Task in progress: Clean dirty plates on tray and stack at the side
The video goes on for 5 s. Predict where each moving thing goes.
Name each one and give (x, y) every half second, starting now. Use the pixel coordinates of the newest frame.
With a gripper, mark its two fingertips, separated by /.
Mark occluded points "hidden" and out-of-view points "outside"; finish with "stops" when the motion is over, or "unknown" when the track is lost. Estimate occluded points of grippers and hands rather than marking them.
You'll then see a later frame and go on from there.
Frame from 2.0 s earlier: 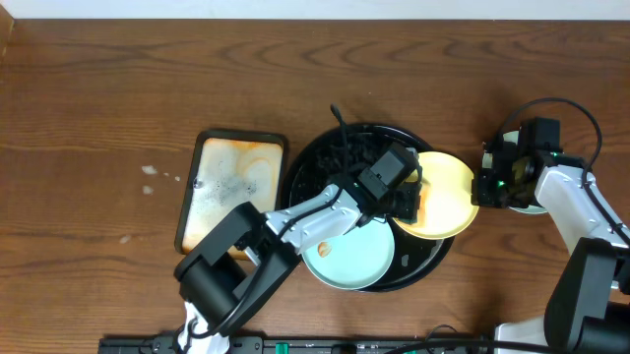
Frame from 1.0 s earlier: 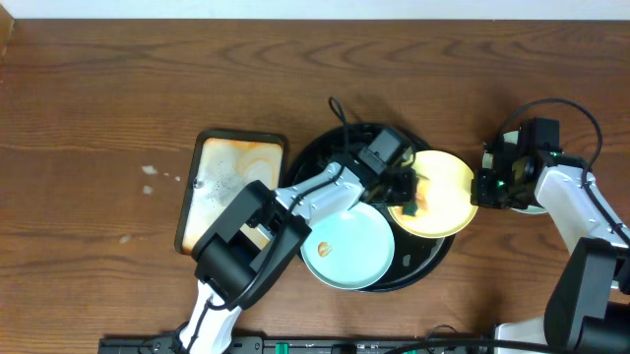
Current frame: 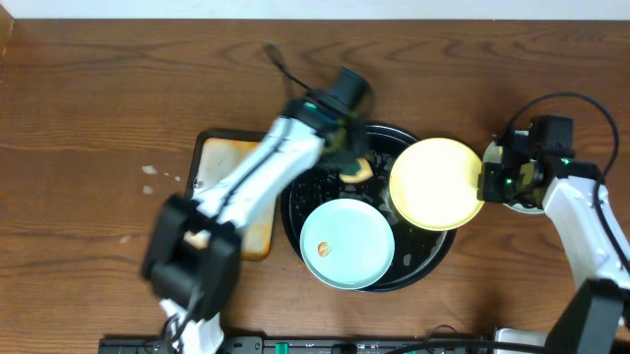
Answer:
yellow plate: (437, 184) (428, 175) (419, 171) (437, 173) (431, 172) (424, 171) (422, 167) (415, 168) (413, 169) (409, 171) (408, 173)
yellow and green sponge: (355, 165) (239, 160) (232, 189) (230, 185) (237, 183) (244, 182) (255, 178) (242, 185) (256, 185) (304, 158) (358, 165)
robot's left gripper: (358, 155)/(360, 154) (242, 147)/(244, 146) (230, 177)/(232, 177) (228, 172)/(230, 171) (230, 188)/(233, 188) (231, 185)/(233, 185) (255, 170)/(257, 169) (241, 184)/(243, 183) (245, 169)/(247, 168) (280, 141)/(282, 141) (367, 166)/(369, 166)
robot's right gripper: (481, 186)/(481, 186) (476, 167)/(476, 167) (458, 149)/(458, 149) (455, 146)/(455, 146) (453, 148)/(453, 148) (451, 145)/(451, 145) (463, 152)/(463, 152) (463, 157)/(463, 157) (461, 159)/(461, 159) (456, 160)/(456, 160) (454, 165)/(454, 165)

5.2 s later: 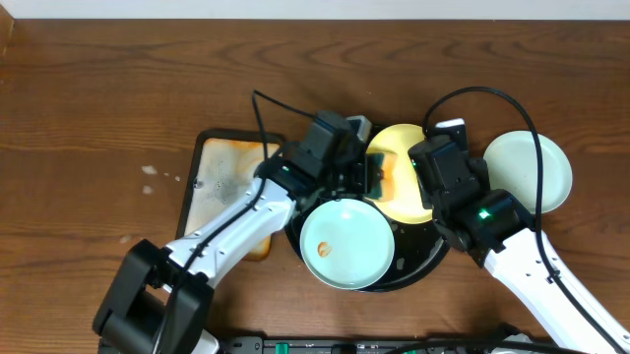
yellow plate: (408, 174) (408, 174) (408, 174) (411, 162) (413, 157) (415, 153) (415, 151) (426, 148) (477, 145) (529, 156) (529, 172)
yellow and green sponge: (381, 177) (363, 171) (344, 165) (306, 160) (266, 171) (234, 180) stops
robot's left gripper: (383, 173)/(385, 173) (373, 183)/(375, 183) (341, 163)/(343, 163) (301, 155)/(302, 155) (234, 170)/(236, 170) stops
robot's right gripper: (453, 165)/(453, 165) (452, 165)/(452, 165) (452, 165)/(452, 165) (457, 139)/(457, 139) (429, 133)/(429, 133) (434, 131)/(434, 131) (435, 130)/(435, 130) (447, 134)/(447, 134) (517, 137)/(517, 137) (590, 183)/(590, 183) (550, 160)/(563, 171)

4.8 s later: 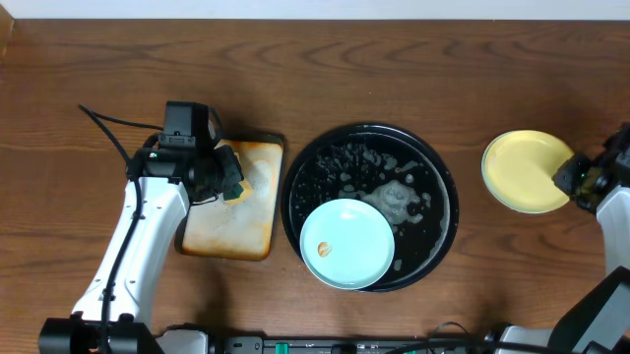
mint green plate: (348, 244) (348, 244) (348, 244) (348, 244) (348, 244) (348, 244) (352, 243) (366, 206) stops
yellow and green sponge: (234, 180) (234, 181) (232, 191) (235, 200) (235, 203) (229, 178) (229, 182) (240, 176) (270, 174) (327, 181) (348, 194)
robot's left gripper: (232, 171)/(234, 170) (232, 173)/(234, 172) (225, 185)/(227, 185) (235, 188)/(237, 188) (235, 194)/(237, 193) (229, 168)/(231, 168) (230, 174)/(232, 173) (247, 168)/(249, 167) (274, 166)/(276, 166) (329, 174)/(331, 174) (354, 184)/(356, 184)
robot's right gripper: (567, 176)/(579, 186) (464, 165)/(478, 169) (400, 201)/(417, 197) (405, 208)/(422, 204) (401, 222)/(418, 217) (378, 235)/(392, 228) (390, 222)/(391, 222) (413, 189)/(413, 189) (402, 203)/(424, 199) (407, 202)/(414, 201) (404, 197)/(407, 197)

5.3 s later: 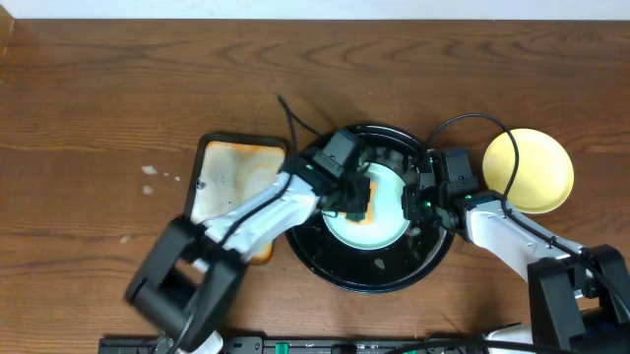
mint green plate: (366, 206) (366, 206) (361, 206) (362, 206) (371, 208) (370, 208) (378, 197) (386, 186) (393, 180) (400, 175) (406, 170)
yellow and green sponge: (360, 202) (359, 205) (336, 205) (296, 186) (233, 178) (230, 198) (232, 201) stops
robot's left gripper: (364, 197)/(366, 198) (363, 201)/(365, 201) (329, 200)/(331, 200) (296, 173)/(298, 173) (231, 168)/(234, 167) (226, 190)/(236, 187) (210, 178)/(248, 170) (198, 171)/(240, 165) stops
robot's right gripper: (404, 197)/(406, 197) (404, 197)/(406, 197) (403, 198)/(403, 198) (401, 198)/(401, 198) (414, 167)/(414, 167) (405, 191)/(421, 185) (410, 200)/(410, 200) (424, 161)/(424, 161) (415, 147)/(415, 147) stops

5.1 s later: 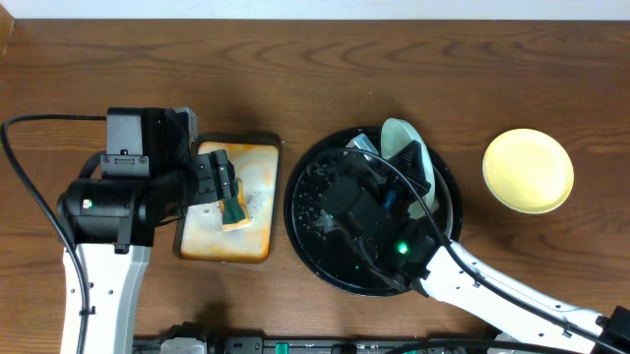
mint green plate: (408, 169) (408, 169) (408, 169) (408, 169) (408, 169) (408, 169) (408, 169) (411, 170) (417, 172) (396, 185) (344, 211)
robot's right gripper: (415, 144)/(415, 144) (415, 144)/(415, 144) (415, 144)/(415, 144) (415, 144)/(415, 144) (415, 144)/(415, 144) (415, 144)/(415, 144) (415, 144)/(415, 144) (423, 143)/(423, 143) (412, 152)/(412, 152) (407, 164)/(419, 161) (413, 170)/(414, 170)

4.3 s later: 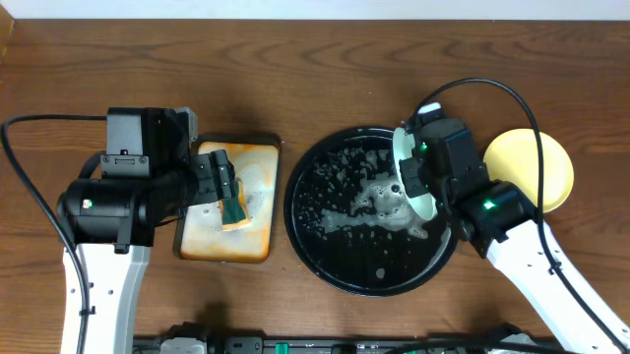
mint green plate: (416, 174) (365, 200) (335, 217) (337, 217) (341, 211) (350, 197) (382, 163) (397, 160) (397, 165) (379, 184) (374, 186)
robot's right gripper: (416, 152)/(416, 152) (408, 173)/(416, 170) (422, 162)/(422, 162) (380, 192)/(394, 186) (367, 201)/(375, 197) (386, 170)/(386, 170) (413, 142)/(413, 142) (410, 139)/(410, 139) (408, 143)/(408, 143) (388, 160)/(388, 160) (384, 158)/(384, 158)

